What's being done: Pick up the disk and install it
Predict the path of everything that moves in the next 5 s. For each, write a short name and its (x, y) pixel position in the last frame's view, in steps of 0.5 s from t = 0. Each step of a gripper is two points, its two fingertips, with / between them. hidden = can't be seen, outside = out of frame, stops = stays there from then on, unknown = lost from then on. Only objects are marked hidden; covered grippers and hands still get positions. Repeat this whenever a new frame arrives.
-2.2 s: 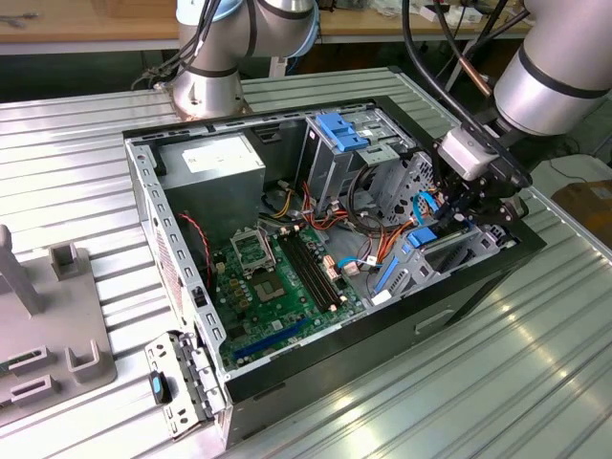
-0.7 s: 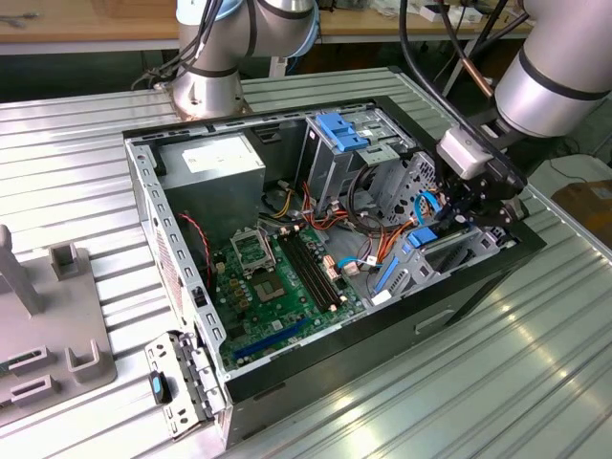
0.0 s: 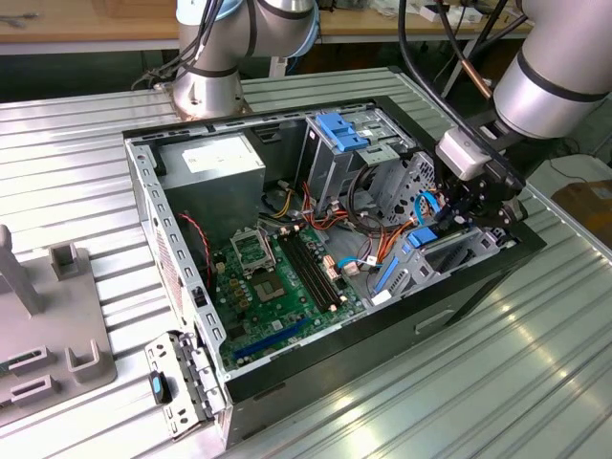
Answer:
gripper: (447, 217)/(450, 220) (445, 215)/(452, 223) (447, 209)/(454, 217) (444, 204)/(450, 212) (442, 206)/(449, 214) (442, 207)/(449, 215) (441, 208)/(448, 216) (441, 209)/(447, 217) (441, 208)/(448, 216) (444, 204)/(451, 212) (447, 198)/(454, 206)

